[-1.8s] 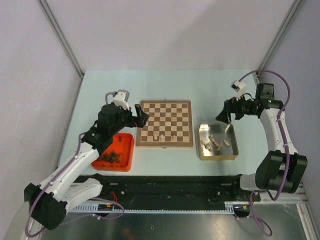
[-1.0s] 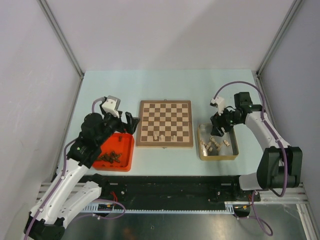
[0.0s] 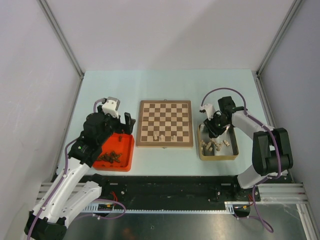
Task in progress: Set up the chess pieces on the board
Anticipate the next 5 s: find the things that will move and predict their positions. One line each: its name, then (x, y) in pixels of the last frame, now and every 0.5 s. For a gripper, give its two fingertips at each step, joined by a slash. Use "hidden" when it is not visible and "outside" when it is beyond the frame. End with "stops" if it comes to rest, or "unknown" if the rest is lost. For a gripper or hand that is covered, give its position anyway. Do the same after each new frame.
light wooden rook: (213, 139) hidden hidden hidden hidden hidden hidden hidden (186, 138) stops
light wooden rook: (217, 143) (217, 141) (218, 139) (221, 138) (222, 137) (222, 137) (222, 137) (222, 137) (222, 137) (222, 137) hidden
robot's right gripper: (210, 137)/(213, 134) (210, 136)/(211, 136) (217, 132)/(218, 132) (200, 133)/(201, 132) (187, 137)/(188, 136) (184, 137)/(185, 136) (185, 138)/(185, 137) (185, 140)/(186, 134) (199, 125)/(203, 118) (218, 134)/(224, 130) (218, 141)/(223, 137)

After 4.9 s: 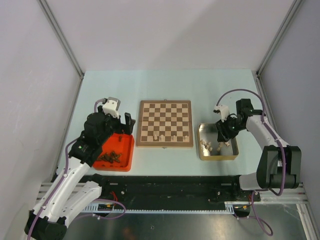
robot's left gripper: (117, 115)/(134, 120) (117, 115)/(134, 120) (117, 115)/(134, 120) (117, 115)/(134, 120) (117, 115)/(134, 120) (109, 114)/(127, 117) (85, 117)/(106, 114) (78, 118)/(99, 113) stops
robot's right gripper: (218, 140)/(223, 137) (218, 144)/(221, 141) (220, 144)/(222, 143) (222, 140)/(223, 140) (218, 126)/(219, 125) (174, 119)/(174, 118) (147, 122)/(147, 121) (140, 127)/(140, 125) (143, 136)/(143, 135) stops

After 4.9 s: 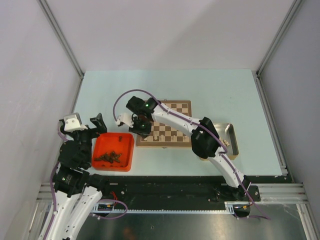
robot's left gripper: (79, 117)/(100, 113) (79, 117)/(100, 113) (79, 117)/(100, 113) (79, 117)/(100, 113) (79, 117)/(100, 113) (80, 117)/(101, 113) (102, 113)/(120, 114) (126, 116)/(139, 120) (130, 118)/(143, 122) (132, 116)/(145, 124) (127, 115)/(141, 124)
robot's right gripper: (144, 138)/(144, 136) (144, 138)/(144, 136) (143, 138)/(143, 137) (142, 138)/(142, 137) (142, 138)/(142, 137) (140, 140)/(141, 131) (168, 115)/(171, 104) (214, 124)/(220, 117) (214, 138)/(217, 128) (210, 146)/(207, 136) (209, 148)/(207, 141)

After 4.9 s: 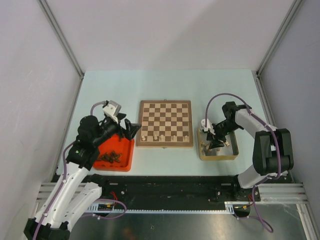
light wooden knight: (209, 145) (209, 145) (208, 143) (198, 137) (189, 133) (186, 135) (184, 135) (182, 136) stops
robot's left gripper: (127, 115)/(141, 124) (127, 116)/(141, 125) (127, 116)/(141, 125) (125, 115)/(139, 123) (119, 112)/(135, 120) (115, 112)/(132, 119) stops
robot's right gripper: (209, 148)/(207, 140) (209, 146)/(208, 143) (212, 141)/(212, 140) (205, 131)/(205, 131) (186, 131)/(186, 131) (183, 133)/(183, 133) (181, 133)/(181, 132) (179, 134)/(180, 133) (179, 136)/(179, 136) stops

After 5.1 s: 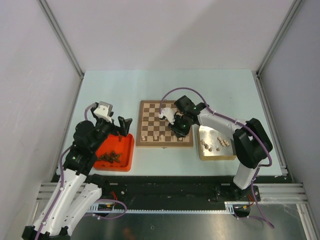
tall light wooden chess piece: (221, 142) (221, 142) (221, 142) (221, 142) (221, 142) (221, 141) (221, 136) (216, 128) (211, 119) hidden hidden
robot's left gripper: (114, 112)/(131, 118) (114, 112)/(131, 118) (124, 117)/(139, 122) (135, 122)/(148, 127) (137, 124)/(149, 129) (137, 125)/(149, 130) (142, 127)/(154, 134) (168, 129)/(179, 137) (196, 120)/(209, 126) (205, 115)/(216, 119) (208, 116)/(212, 117)
robot's right gripper: (177, 137)/(178, 134) (181, 132)/(183, 127) (209, 126)/(212, 121) (219, 136)/(223, 132) (217, 138)/(221, 134) (218, 140)/(221, 137) (219, 138)/(220, 137) (214, 123)/(216, 123) (210, 113)/(210, 113) stops

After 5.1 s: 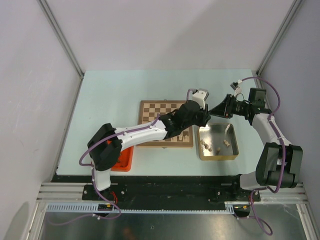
tall light wooden chess piece: hidden (198, 124) (187, 138) (185, 148) (185, 149) (183, 147) (181, 139) (177, 127) (174, 123) (172, 119) (172, 118)
robot's left gripper: (208, 116)/(211, 117) (198, 125)/(200, 126) (186, 142)/(187, 144) (184, 151)/(184, 153) (183, 152)/(184, 154) (181, 149)/(184, 153) (165, 128)/(173, 135) (167, 118)/(172, 124) (169, 116)/(172, 120) (169, 115)/(171, 117) (169, 116)/(171, 118)
robot's right gripper: (208, 112)/(209, 113) (207, 116)/(210, 114) (193, 149)/(190, 135) (188, 157)/(184, 145) (187, 155)/(184, 148) (186, 152)/(185, 150) (185, 141)/(185, 139) (180, 128)/(179, 127) (174, 124)/(174, 123) (173, 120)/(173, 119) (174, 118)/(173, 117)

